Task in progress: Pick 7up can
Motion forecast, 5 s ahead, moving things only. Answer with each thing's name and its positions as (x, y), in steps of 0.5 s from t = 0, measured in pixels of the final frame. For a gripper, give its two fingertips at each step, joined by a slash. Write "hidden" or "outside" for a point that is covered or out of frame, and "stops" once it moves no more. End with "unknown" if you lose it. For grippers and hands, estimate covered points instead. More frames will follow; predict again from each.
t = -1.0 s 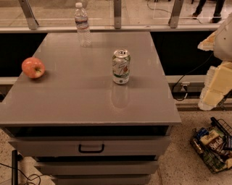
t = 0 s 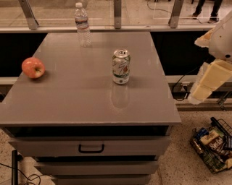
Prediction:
robot gripper: (192, 101)/(196, 43) (176, 90)/(189, 41) (162, 82)/(178, 42) (150, 80)/(167, 43) (142, 79)/(160, 46) (132, 79)/(152, 49) (124, 77)/(145, 49) (117, 76)/(137, 49) (111, 76)/(128, 48) (107, 72)/(122, 50) (105, 68)/(117, 51)

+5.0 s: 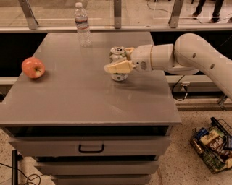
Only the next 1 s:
white and green 7up can: (119, 64) (118, 55) (119, 44)
robot gripper: (105, 68)/(117, 51) (106, 58)/(116, 43) (106, 46)/(116, 33)

